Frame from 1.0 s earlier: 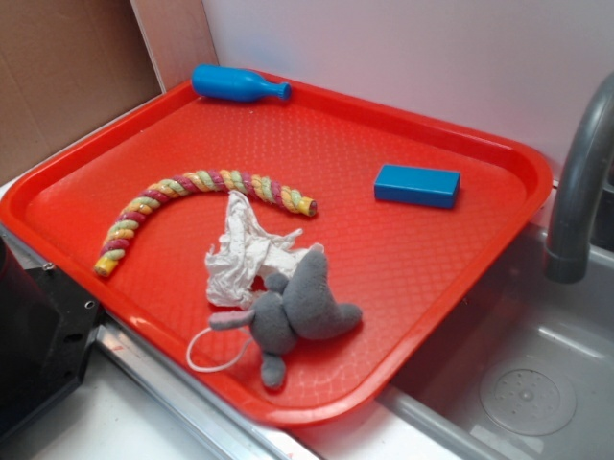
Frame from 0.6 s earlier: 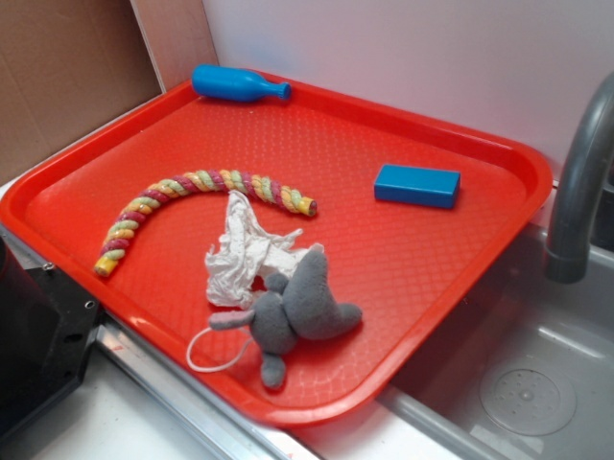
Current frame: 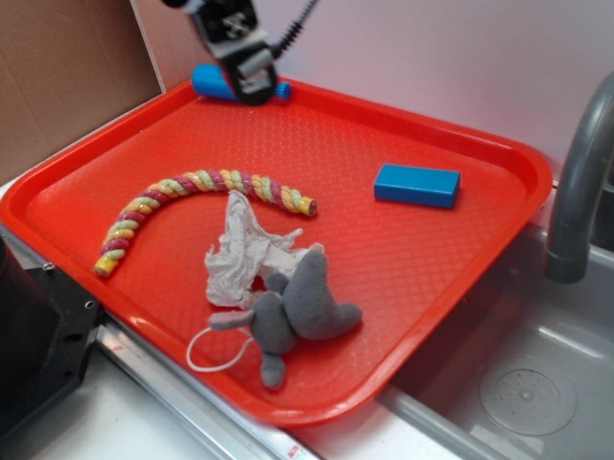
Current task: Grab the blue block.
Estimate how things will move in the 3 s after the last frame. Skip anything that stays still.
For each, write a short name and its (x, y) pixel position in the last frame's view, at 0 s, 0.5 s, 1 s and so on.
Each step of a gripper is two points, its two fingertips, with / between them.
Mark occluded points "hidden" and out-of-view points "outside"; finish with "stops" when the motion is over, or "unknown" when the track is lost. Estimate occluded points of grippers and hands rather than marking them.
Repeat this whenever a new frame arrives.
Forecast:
blue rectangular block: (417, 186) (417, 186) (410, 186) (392, 186) (374, 187) hidden hidden
robot's right gripper: (230, 66)/(260, 98) (339, 110)/(348, 151) (396, 155)/(394, 199) (423, 167)/(420, 211) (381, 176)/(378, 211) (188, 80)/(201, 104) outside

